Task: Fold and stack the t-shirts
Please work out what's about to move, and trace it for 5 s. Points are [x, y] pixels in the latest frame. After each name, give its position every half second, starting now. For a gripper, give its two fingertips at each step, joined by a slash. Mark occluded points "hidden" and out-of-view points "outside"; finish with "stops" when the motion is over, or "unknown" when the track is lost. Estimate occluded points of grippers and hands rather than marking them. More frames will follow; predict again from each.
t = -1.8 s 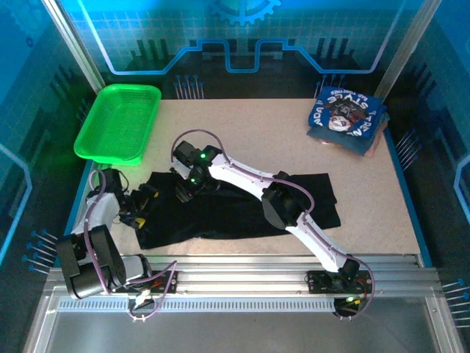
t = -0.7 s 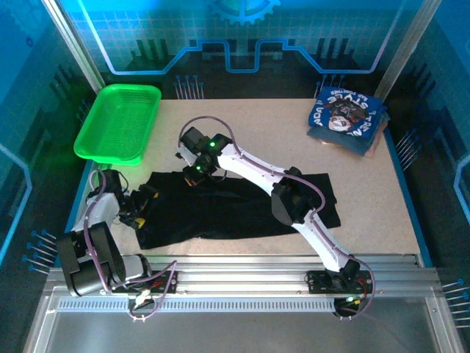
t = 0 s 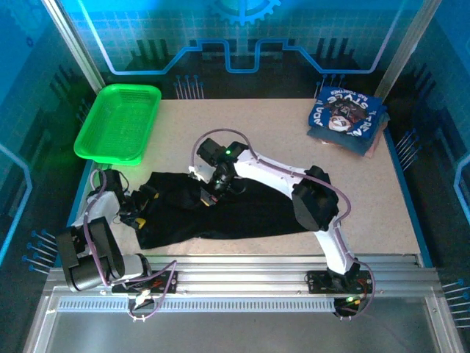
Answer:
robot's left gripper: [144, 219]/[156, 197] [144, 219]/[156, 197] [154, 210]/[167, 190] [169, 229]/[178, 217] [176, 220]/[182, 212] [175, 211]/[175, 211] [172, 221]/[177, 214] [174, 214]/[180, 206] [182, 211]/[185, 208] [182, 205]/[183, 205] [177, 216]/[177, 216]
robot's right gripper: [207, 203]/[207, 203] [216, 220]/[216, 220] [215, 215]/[215, 215] stops

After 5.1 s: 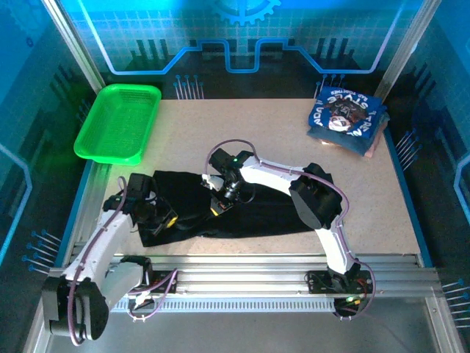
black t-shirt: [238, 206] [238, 206] [238, 206] [238, 206] [242, 198] [249, 185] [245, 179] [226, 176] stops
robot's left gripper: [175, 219]/[175, 219] [168, 230]/[173, 225] [163, 219]/[175, 206] [163, 216]/[178, 202] [181, 204]/[194, 193] [209, 152]/[221, 144] [221, 125]/[231, 116] [219, 115]/[228, 100] [188, 105]/[201, 88] [179, 219]/[197, 205] [184, 244]/[199, 233]
robot's right gripper: [217, 213]/[217, 213] [221, 220]/[224, 219] [238, 207]/[248, 203] [298, 192]/[316, 196] [294, 200]/[312, 204] [276, 217]/[294, 220] [239, 220]/[256, 228] [201, 217]/[218, 227] [236, 204]/[257, 208] [242, 239]/[260, 239] [237, 249]/[255, 248]

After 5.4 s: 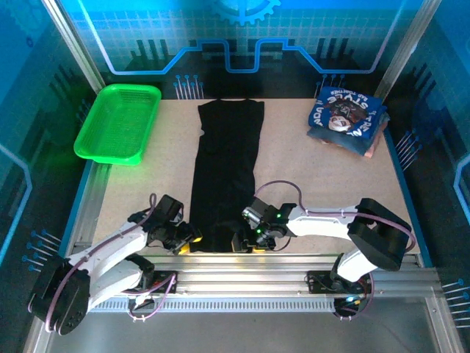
black t-shirt: [226, 176] [227, 176] [228, 176] [230, 173] [231, 167] [230, 154] stops
robot's left gripper: [189, 247]/[199, 240] [192, 246]/[193, 246] [199, 242]/[199, 242] [200, 246]/[200, 246] [208, 210]/[208, 210] [201, 162]/[202, 162] [206, 156]/[206, 156] [191, 112]/[200, 98] [170, 158]/[184, 142] [187, 202]/[199, 189] [198, 206]/[208, 195]
robot's right gripper: [237, 249]/[254, 249] [248, 246]/[249, 246] [249, 240]/[249, 240] [261, 245]/[261, 245] [262, 210]/[262, 210] [260, 170]/[260, 170] [255, 164]/[255, 164] [253, 105]/[263, 114] [280, 153]/[296, 161] [266, 194]/[278, 203] [246, 192]/[258, 199]

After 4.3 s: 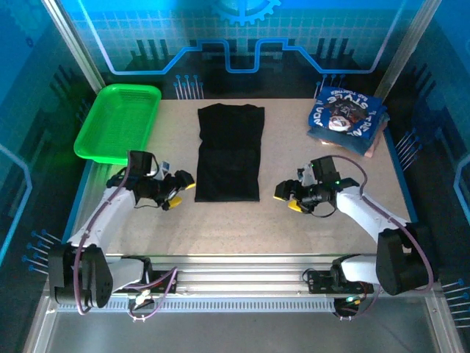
black t-shirt: [230, 153] [230, 153] [230, 153] [231, 156] [232, 160] [233, 165] [235, 171] [236, 175] [236, 172] [236, 170] [237, 165]
robot's left gripper: [182, 199]/[194, 184] [195, 205]/[206, 194] [200, 206]/[207, 198] [202, 203]/[203, 202] [204, 191]/[204, 190] [204, 207]/[204, 207] [205, 223]/[205, 223] [207, 197]/[207, 197] [208, 163]/[209, 163] [212, 153]/[213, 153] [212, 143]/[219, 135]
robot's right gripper: [275, 195]/[288, 204] [252, 193]/[265, 201] [247, 194]/[253, 197] [250, 196]/[251, 196] [251, 196]/[251, 196] [258, 205]/[258, 205] [263, 227]/[263, 227] [264, 198]/[265, 198] [266, 162]/[266, 162] [265, 158]/[265, 158] [262, 146]/[266, 149]

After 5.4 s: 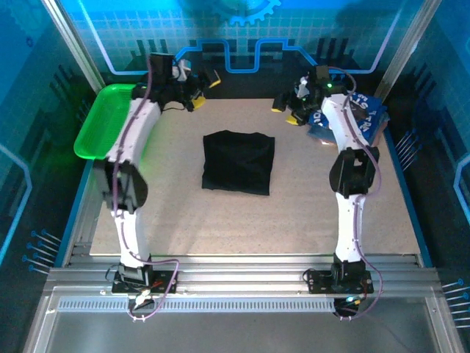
black t-shirt: [238, 163] [238, 163] [238, 163] [239, 162] [240, 162] [240, 160] [240, 158] [242, 156] [260, 146] [290, 128] [312, 116]
robot's left gripper: [205, 99]/[218, 81] [169, 134]/[186, 126] [156, 189]/[175, 183] [146, 200]/[168, 192] [145, 200]/[168, 192] [142, 201]/[166, 193] [138, 202]/[163, 195] [138, 203]/[163, 196] [143, 201]/[167, 195] [148, 204]/[172, 197] [149, 204]/[172, 198]
robot's right gripper: [272, 110]/[285, 120] [267, 160]/[289, 161] [252, 157]/[272, 156] [253, 158]/[271, 156] [257, 155]/[278, 151] [258, 156]/[278, 153] [260, 148]/[280, 146] [265, 146]/[269, 146] [277, 132]/[278, 132] [307, 107]/[307, 106] [319, 89]/[319, 89]

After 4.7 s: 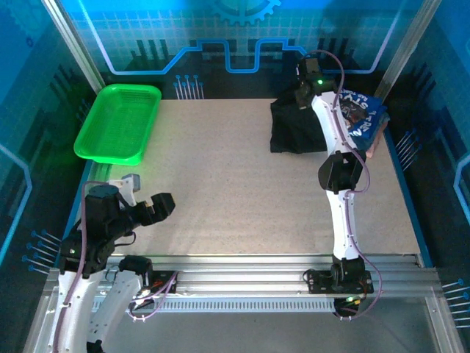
black t-shirt: [303, 121] [318, 113] [333, 105] [339, 103] [339, 104] [337, 112] stops
robot's left gripper: [149, 204]/[172, 198] [149, 205]/[173, 199] [149, 205]/[172, 199] [148, 205]/[172, 198] [149, 205]/[172, 198] [149, 205]/[173, 197] [152, 204]/[175, 197] [166, 191]/[190, 185] [143, 180]/[168, 170] [141, 172]/[165, 166] [151, 166]/[174, 164]
robot's right gripper: [311, 100]/[311, 100] [335, 83]/[335, 83] [360, 79]/[360, 80] [362, 73]/[363, 73] [366, 72]/[366, 72] [364, 75]/[388, 71] [373, 86]/[401, 94] [346, 159]/[377, 166] [306, 188]/[332, 187] [316, 159]/[342, 161] [310, 170]/[335, 170]

